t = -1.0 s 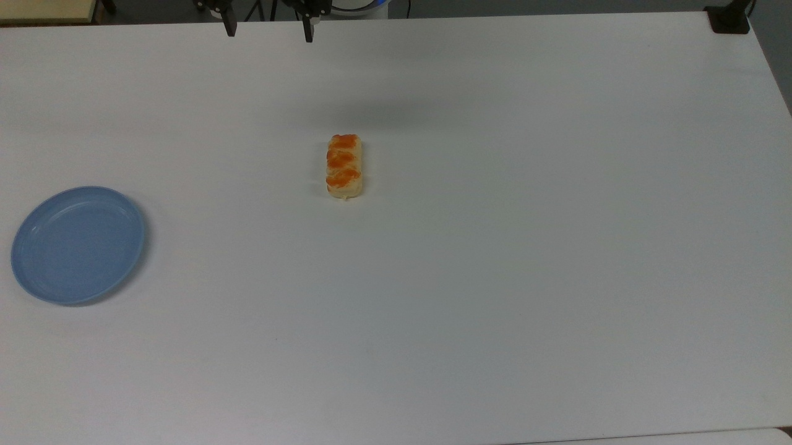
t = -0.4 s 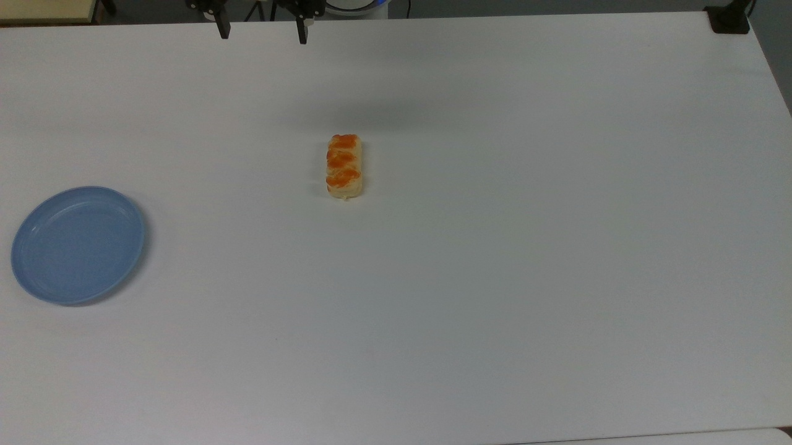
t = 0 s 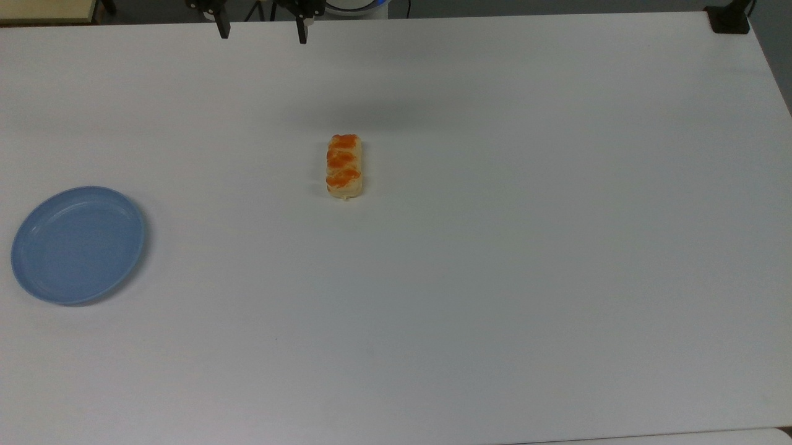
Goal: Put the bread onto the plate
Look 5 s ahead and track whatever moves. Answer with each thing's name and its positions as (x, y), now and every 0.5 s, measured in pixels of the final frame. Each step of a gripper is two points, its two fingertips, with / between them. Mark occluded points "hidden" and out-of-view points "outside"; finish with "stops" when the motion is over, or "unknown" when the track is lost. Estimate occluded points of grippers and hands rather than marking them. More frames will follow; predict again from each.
bread roll: (345, 167) (345, 167) (345, 167) (345, 167) (345, 167) (345, 167) (345, 167) (342, 167) (314, 160) (193, 153) (111, 209)
black gripper: (225, 37)/(303, 43) (225, 38)/(303, 41) (225, 40)/(304, 41) (241, 52)/(318, 53) (288, 90)/(358, 88) (319, 132)/(382, 128) (311, 160)/(370, 162) (316, 178)/(362, 180) (302, 167)/(328, 171) (175, 162)/(206, 168) (91, 216)/(121, 224)

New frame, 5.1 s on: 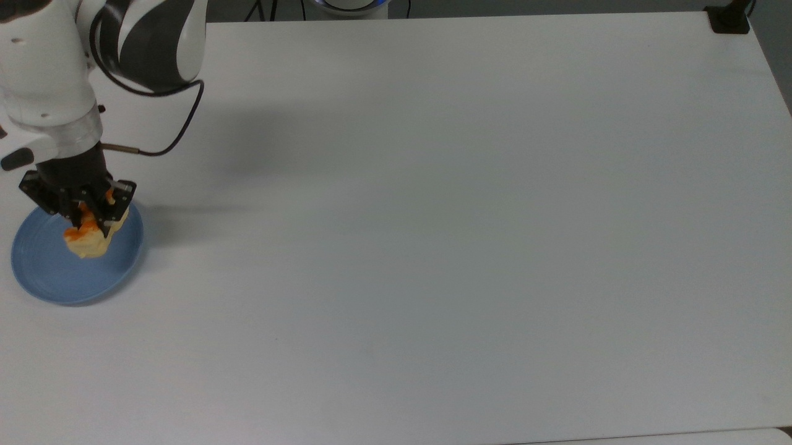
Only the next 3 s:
bread roll: (97, 221) (82, 233) (75, 244) stops
black gripper: (77, 227)/(106, 236) (65, 240)/(95, 248) (46, 241)/(99, 248) (25, 234)/(91, 243) (11, 161)/(80, 185) (100, 54)/(167, 82) outside

